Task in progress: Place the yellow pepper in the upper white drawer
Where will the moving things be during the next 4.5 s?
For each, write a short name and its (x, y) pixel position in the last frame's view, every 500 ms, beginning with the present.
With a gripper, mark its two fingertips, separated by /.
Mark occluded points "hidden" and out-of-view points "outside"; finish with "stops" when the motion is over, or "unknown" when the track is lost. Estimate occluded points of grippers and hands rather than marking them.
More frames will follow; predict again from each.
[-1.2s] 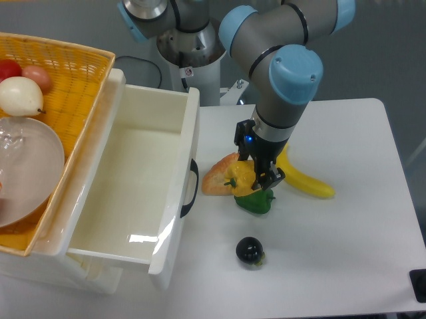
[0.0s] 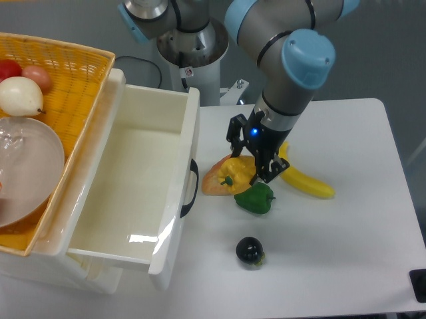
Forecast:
yellow bell pepper: (237, 174) (228, 163) (219, 153) (196, 149) (171, 147) (157, 147) (154, 153) (161, 175) (160, 177) (159, 179)
gripper: (252, 184)/(241, 172) (250, 171)/(237, 160) (236, 158)/(220, 147) (213, 150)/(196, 140) (184, 151)/(167, 140) (173, 153)/(152, 139) (175, 158)/(145, 137) (181, 158)/(143, 131) (211, 166)/(171, 140) (242, 174)/(205, 150)

